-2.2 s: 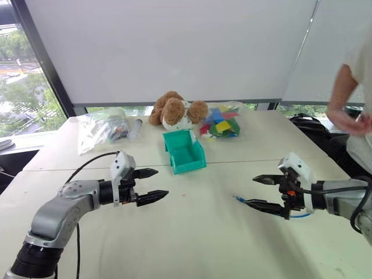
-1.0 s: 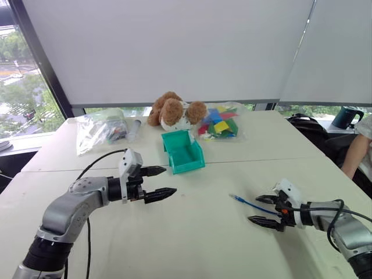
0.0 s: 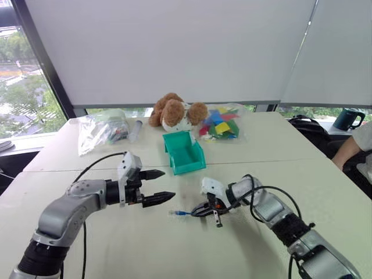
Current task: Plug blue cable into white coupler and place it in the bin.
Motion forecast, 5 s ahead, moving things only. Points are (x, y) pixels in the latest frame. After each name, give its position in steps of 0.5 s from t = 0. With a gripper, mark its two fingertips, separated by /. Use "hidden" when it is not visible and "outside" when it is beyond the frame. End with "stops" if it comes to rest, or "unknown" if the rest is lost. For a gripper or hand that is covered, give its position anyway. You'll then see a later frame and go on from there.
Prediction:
blue network cable: (207, 206) (207, 205) (207, 205) (208, 193) (213, 175) (217, 170) (217, 165) (218, 155) (214, 145) stops
white coupler: hidden (129, 192) (129, 192) (129, 192) hidden hidden hidden hidden (129, 192) (129, 192) (143, 192)
left gripper: (166, 173)/(176, 194) (172, 196)/(178, 220) (174, 207)/(177, 219) (179, 202)/(180, 205) (187, 186)/(189, 189) (190, 184)/(192, 188) (188, 182)/(191, 191) (161, 169)/(173, 186) (122, 171)/(141, 185) (120, 183)/(137, 192) (142, 187)/(151, 193)
right gripper: (191, 212)/(191, 214) (204, 204)/(207, 230) (215, 205)/(216, 236) (216, 204)/(211, 230) (201, 193)/(196, 204) (189, 178)/(190, 181) (190, 177)/(191, 180) (189, 170)/(191, 173) (185, 162)/(186, 166) (183, 161)/(185, 165) (186, 166)/(187, 169)

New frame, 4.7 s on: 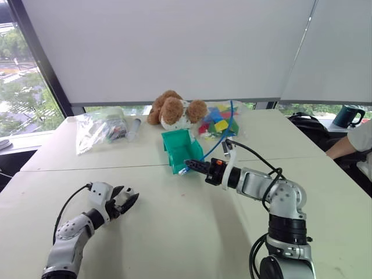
blue network cable: (214, 144) (213, 145) (190, 158) (185, 170) (180, 179) (177, 186) (175, 194) (173, 199) (178, 190) (176, 192) (173, 196)
white coupler: (129, 192) (152, 191) (181, 202) (187, 205) (187, 205) (187, 205) (187, 206) (187, 206) (187, 206) (185, 209) (182, 213)
left gripper: (124, 186)/(139, 194) (154, 188)/(159, 192) (182, 201)/(188, 207) (188, 203)/(193, 210) (188, 203)/(193, 210) (188, 203)/(193, 210) (188, 203)/(193, 210) (188, 203)/(193, 210) (188, 203)/(193, 210) (186, 206)/(191, 213) (180, 209)/(183, 231)
right gripper: (184, 161)/(186, 164) (187, 169)/(188, 172) (180, 186)/(181, 189) (182, 192)/(183, 196) (180, 196)/(181, 199) (178, 197)/(180, 200) (176, 200)/(178, 203) (174, 202)/(176, 205) (179, 199)/(181, 202) (178, 202)/(180, 205) (174, 204)/(176, 207)

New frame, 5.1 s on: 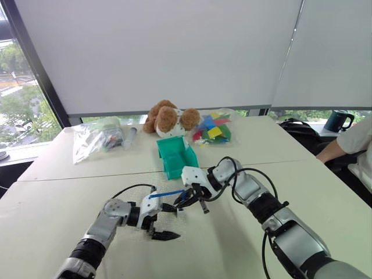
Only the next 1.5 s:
blue network cable: (172, 197) (180, 183) (173, 152) (163, 133)
white coupler: (181, 213) (185, 210) (181, 183) (177, 162)
left gripper: (178, 209)/(181, 235) (155, 186)/(164, 206) (145, 179)/(157, 196) (135, 174)/(151, 188)
right gripper: (174, 205)/(176, 208) (179, 199)/(181, 202) (175, 171)/(176, 174) (170, 153)/(171, 155)

